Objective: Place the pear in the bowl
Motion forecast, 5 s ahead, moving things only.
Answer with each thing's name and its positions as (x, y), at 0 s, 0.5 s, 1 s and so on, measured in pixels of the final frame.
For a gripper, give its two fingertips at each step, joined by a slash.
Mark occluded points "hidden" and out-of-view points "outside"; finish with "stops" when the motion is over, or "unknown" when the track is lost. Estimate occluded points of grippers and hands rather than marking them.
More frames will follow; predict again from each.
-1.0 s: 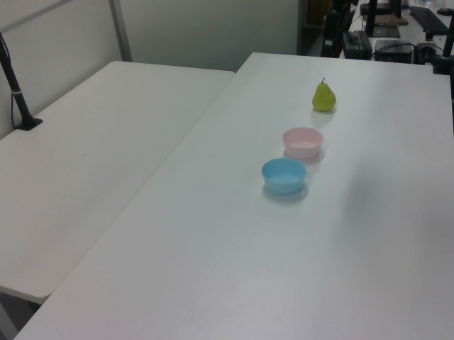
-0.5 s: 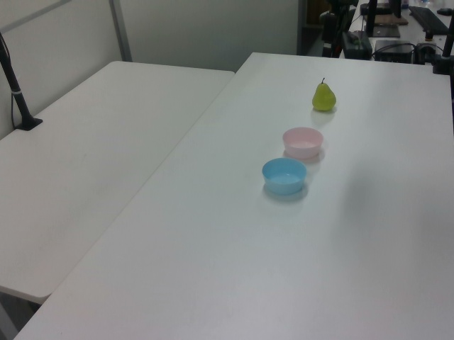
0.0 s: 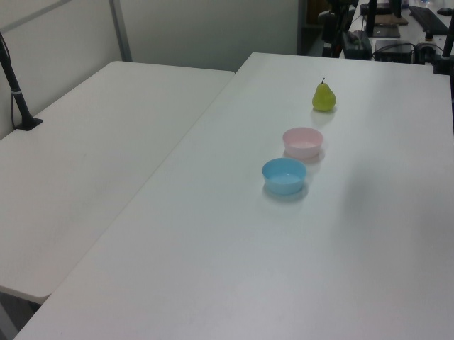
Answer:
green pear: (324, 98) (324, 98) (324, 98) (324, 98) (324, 98) (324, 98) (324, 92) (324, 65) (320, 59) (308, 81) (300, 117)
gripper: (335, 44)/(327, 56) (335, 44)/(336, 57) (328, 46)/(326, 60) (325, 68)/(323, 83) (327, 80)/(325, 96) (324, 93)/(322, 106) (324, 90)/(322, 100) (322, 59)/(321, 68) (319, 54)/(317, 63) (308, 78)/(305, 86) (300, 115)/(296, 124)

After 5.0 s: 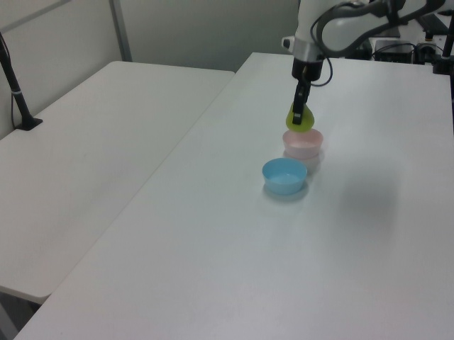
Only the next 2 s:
green pear: (300, 117) (303, 127) (303, 133) (308, 136) (308, 136)
gripper: (300, 114)/(296, 123) (302, 122)/(299, 132) (301, 128)/(299, 138) (303, 123)/(300, 138) (308, 90)/(301, 105)

